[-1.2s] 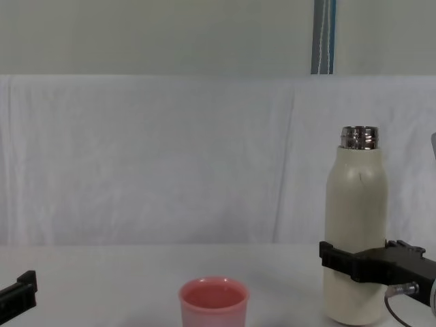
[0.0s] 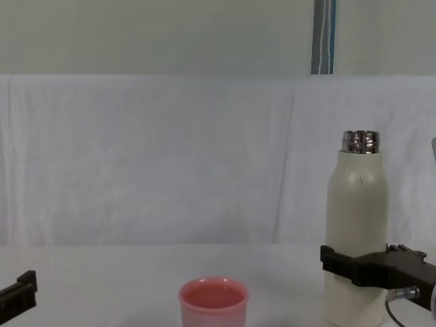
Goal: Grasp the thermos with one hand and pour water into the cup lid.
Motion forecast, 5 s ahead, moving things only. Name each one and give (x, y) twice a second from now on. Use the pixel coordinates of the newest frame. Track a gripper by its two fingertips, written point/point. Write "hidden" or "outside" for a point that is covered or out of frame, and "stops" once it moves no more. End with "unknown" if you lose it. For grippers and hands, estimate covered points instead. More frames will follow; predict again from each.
robot's right gripper: (322, 246)/(371, 244) (322, 247)/(371, 244) (321, 247)/(371, 244) (321, 247)/(371, 244) (321, 247)/(371, 244) (330, 248)/(381, 245) (335, 252)/(387, 248) (340, 256)/(393, 252) (350, 255)/(405, 250) (361, 254)/(419, 250) (354, 245)/(414, 240)

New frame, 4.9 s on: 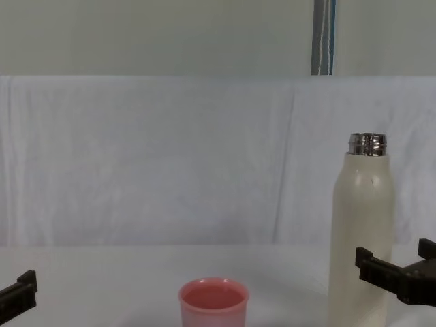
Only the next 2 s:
robot's right gripper: (357, 248)/(417, 243) (337, 246)/(396, 240) (323, 247)/(383, 240) stops

